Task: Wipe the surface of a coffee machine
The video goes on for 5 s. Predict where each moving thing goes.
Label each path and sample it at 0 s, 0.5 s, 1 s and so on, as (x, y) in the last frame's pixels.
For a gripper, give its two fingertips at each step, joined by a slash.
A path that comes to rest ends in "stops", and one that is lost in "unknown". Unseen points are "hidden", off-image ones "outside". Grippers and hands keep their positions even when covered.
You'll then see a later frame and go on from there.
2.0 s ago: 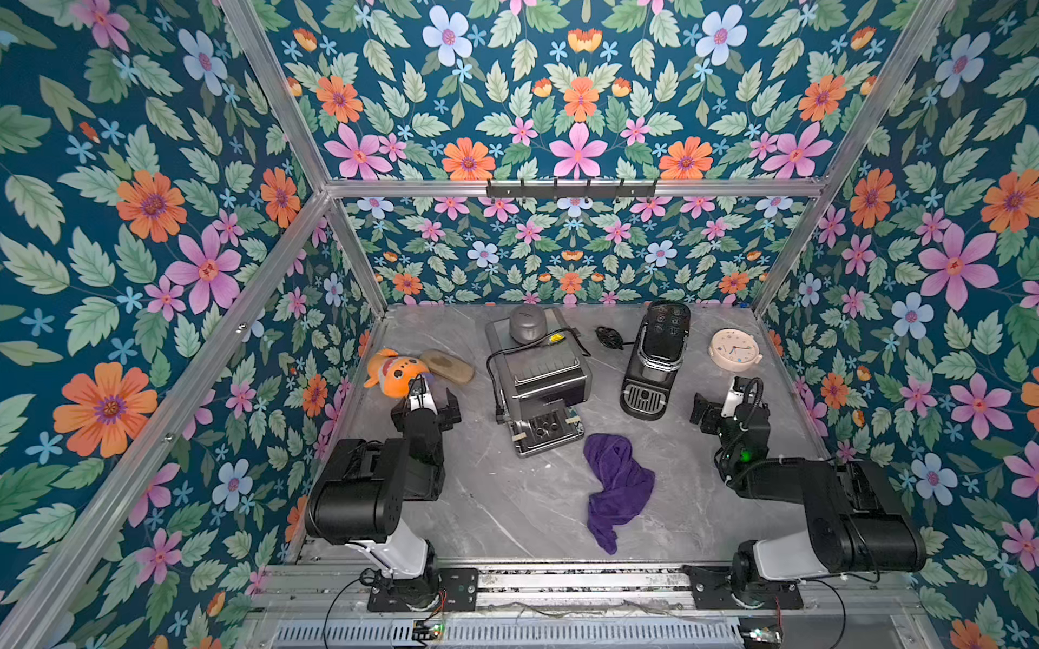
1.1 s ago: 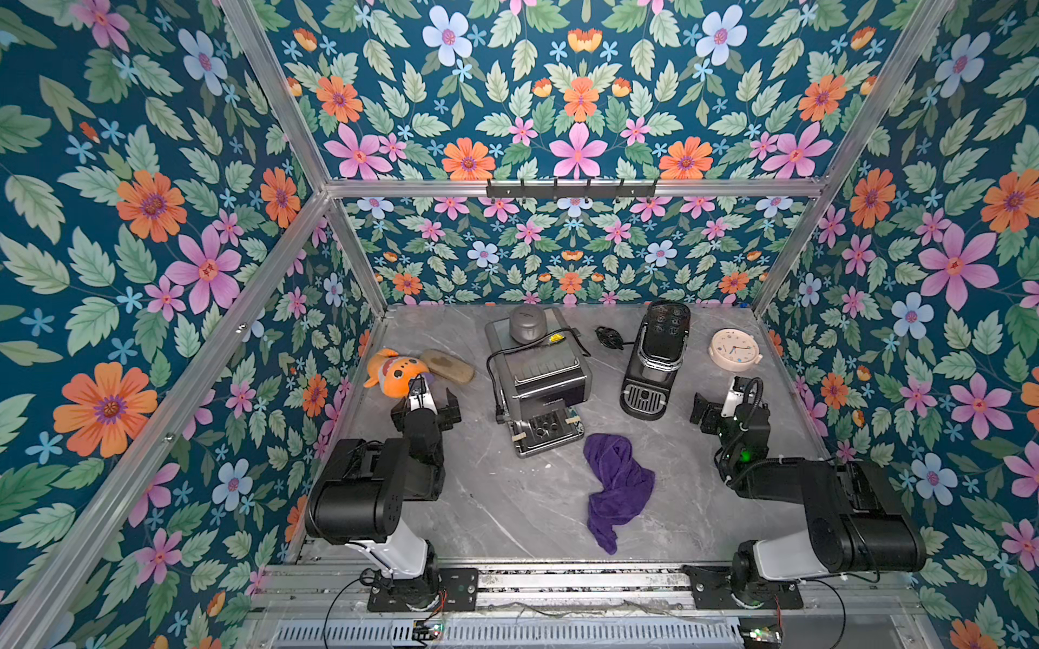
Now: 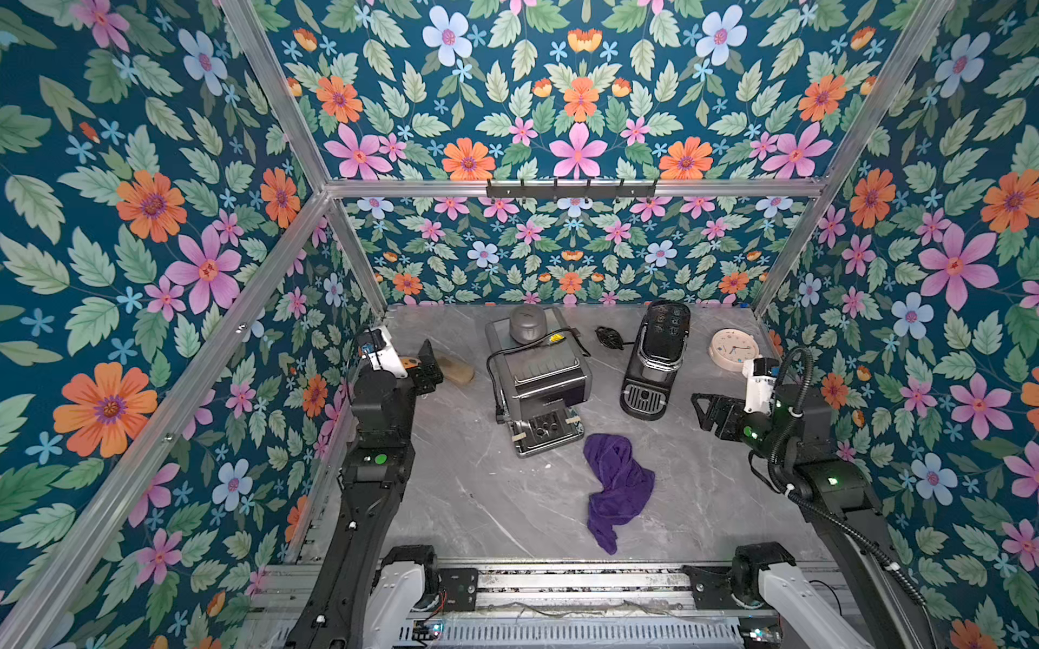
robot's left gripper: (389, 353)/(427, 342) (451, 344)/(481, 356) (457, 364)/(486, 377) (450, 382)/(476, 377) stops
robot's right gripper: (694, 393)/(726, 397) (636, 456)/(661, 441) (589, 485)/(618, 453) (603, 491)/(631, 461) (607, 514)/(625, 478) (611, 523)/(619, 483) (610, 521)/(617, 489) (606, 516)/(616, 476) (610, 520)/(621, 485) (601, 510)/(615, 475) (603, 503)/(620, 471)

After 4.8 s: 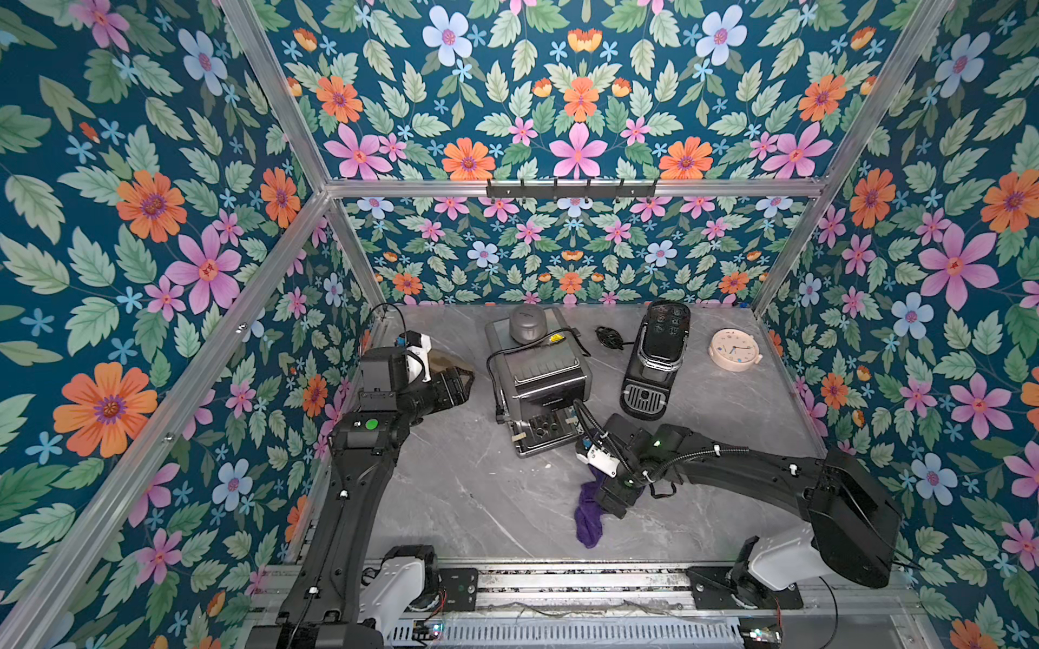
purple cloth: (607, 493) (607, 485) (609, 459) (552, 388) (507, 356) (480, 335) (477, 309) (514, 301) (531, 308) (539, 325) (526, 348)
robot's left gripper: (446, 384)/(473, 375) (446, 384)/(473, 376) (445, 373)/(469, 366) (442, 363)/(465, 358) (434, 363)/(458, 358) (430, 366)/(454, 360) (427, 364)/(451, 357) (446, 363)/(467, 357) (459, 361)/(478, 355) (465, 357)/(481, 351) (469, 358)/(484, 352)
robot's right gripper: (601, 505)/(619, 469) (605, 493)/(613, 478) (615, 458)/(618, 454) (578, 376)/(582, 372) (503, 350)/(507, 346) (484, 321)/(489, 318) (484, 297)/(490, 294) (519, 284)/(524, 283) (538, 294)/(542, 294) (550, 318)/(554, 318) (527, 353)/(531, 352)

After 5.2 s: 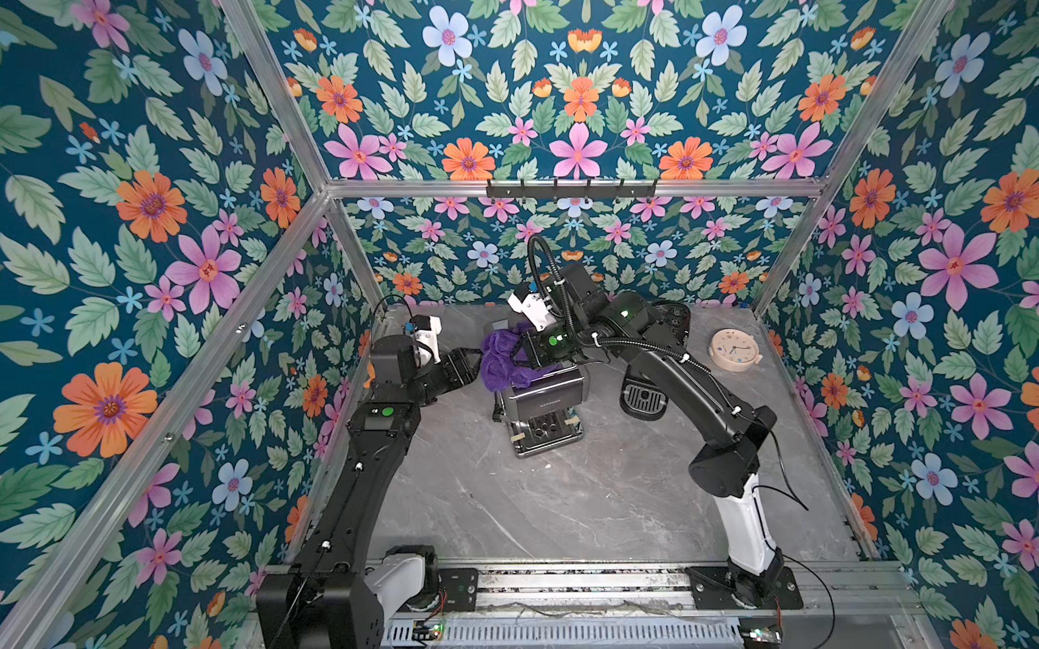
purple cloth: (516, 355) (508, 350) (503, 334) (507, 321) (511, 329) (514, 332) (509, 331) (499, 328) (498, 333) (499, 319) (515, 304)
robot's left gripper: (469, 358)/(484, 352) (460, 350)/(477, 345) (447, 330)/(474, 332) (469, 325)/(492, 330) (498, 323)/(512, 338) (513, 328)/(514, 329) (489, 306)/(491, 306) (487, 322)/(489, 322) (490, 352)/(492, 351) (493, 323)/(494, 322) (500, 293)/(502, 292)
robot's right gripper: (509, 356)/(513, 355) (500, 346)/(504, 344) (503, 322)/(507, 320) (504, 313)/(506, 311) (510, 328)/(511, 325) (514, 324)/(516, 316) (534, 320)/(551, 309) (547, 327)/(569, 318) (551, 341)/(572, 333) (564, 344)/(586, 335) (582, 350)/(604, 340)

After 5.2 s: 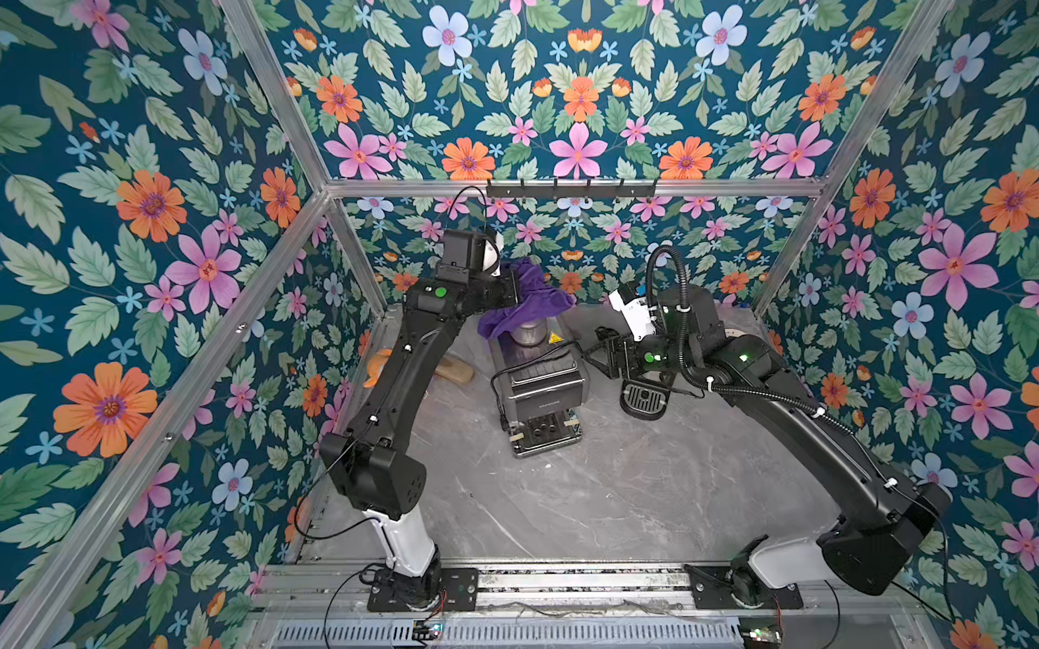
purple cloth: (524, 299) (550, 303) (564, 318) (576, 327) (563, 329) (536, 328) (545, 328) (540, 324) (528, 323) (516, 324) (507, 326)
robot's left gripper: (521, 288)/(522, 288) (554, 296)/(555, 296) (566, 310)/(568, 310) (578, 324)/(580, 325) (578, 321)/(580, 321) (527, 327)/(529, 327) (534, 320)/(535, 320) (529, 305)/(531, 305) (490, 319)/(491, 319) stops
robot's right gripper: (585, 352)/(607, 343) (595, 353)/(618, 343) (598, 354)/(622, 344) (600, 353)/(623, 343) (611, 353)/(636, 343) (611, 353)/(636, 343) (609, 354)/(633, 345) (600, 355)/(623, 346) (578, 344)/(599, 339) (572, 369)/(587, 366) (570, 348)/(588, 344)

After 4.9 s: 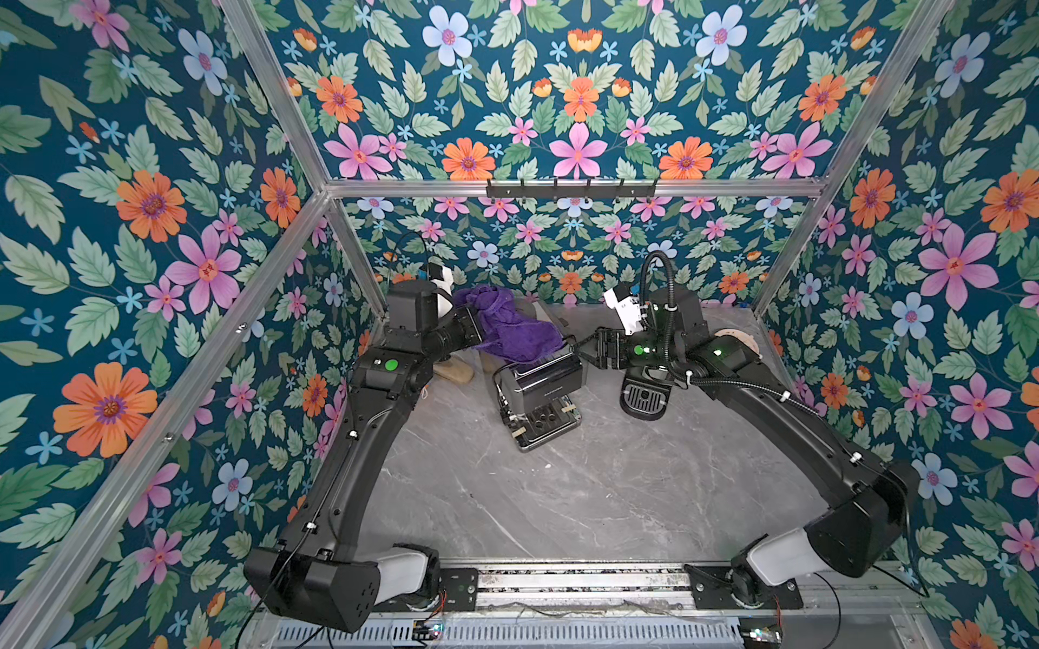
purple cloth: (507, 325) (510, 333) (527, 336) (545, 340) (557, 337) (560, 336) (545, 356) (533, 348) (555, 368) (516, 385) (554, 389)
robot's left gripper: (483, 316)/(485, 316) (491, 326)/(493, 326) (511, 330)/(513, 329) (549, 344)/(551, 344) (556, 331)/(558, 332) (560, 336)/(562, 337) (534, 361)/(536, 362) (538, 350)/(540, 351) (547, 367)/(549, 367) (494, 391)/(497, 391) (550, 393)/(552, 393)
robot's right gripper: (574, 346)/(594, 343) (564, 364)/(578, 360) (569, 371)/(584, 366) (594, 359)/(614, 353) (602, 361)/(623, 355) stops

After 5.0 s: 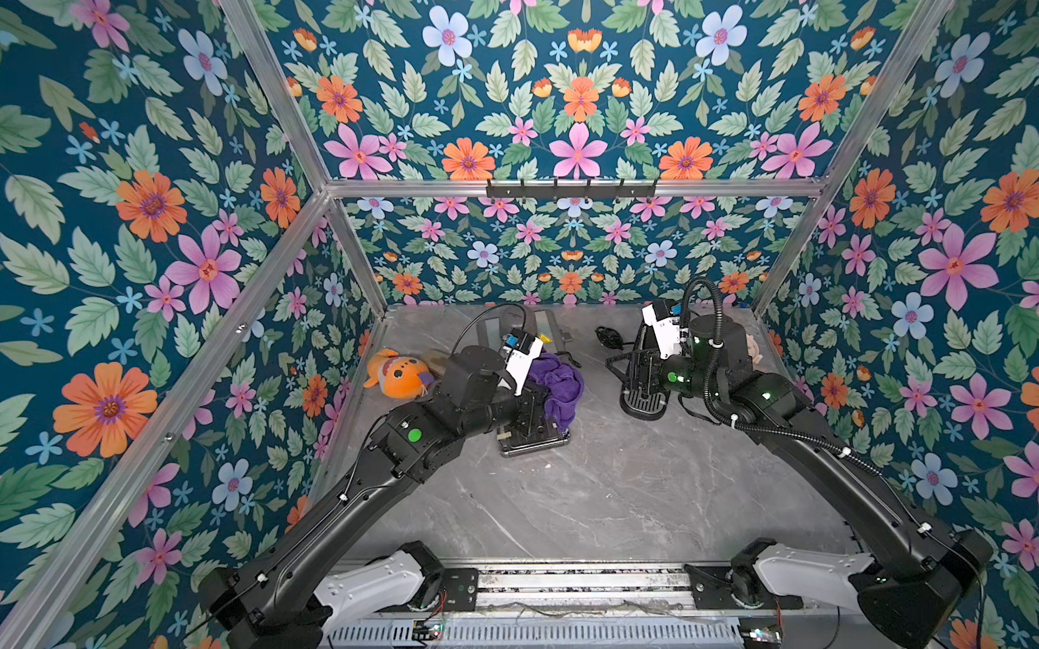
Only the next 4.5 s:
purple cloth: (554, 389) (583, 396) (523, 394) (487, 344) (476, 341) (499, 361) (526, 392) (544, 416) (563, 409) (581, 402)
robot's left gripper: (550, 393)/(552, 393) (579, 400)/(580, 401) (515, 402)/(517, 403) (470, 333)/(472, 333) (469, 329)/(471, 328) (513, 352)/(514, 352) (573, 390)/(575, 391) (515, 406)/(517, 407) (535, 401)/(538, 402) (578, 381)/(580, 382)
robot's right gripper: (607, 359)/(629, 354) (609, 361)/(631, 355) (604, 361)/(626, 356) (589, 356)/(609, 352) (568, 359)/(586, 351) (583, 361)/(603, 353) (613, 350)/(636, 345) stops

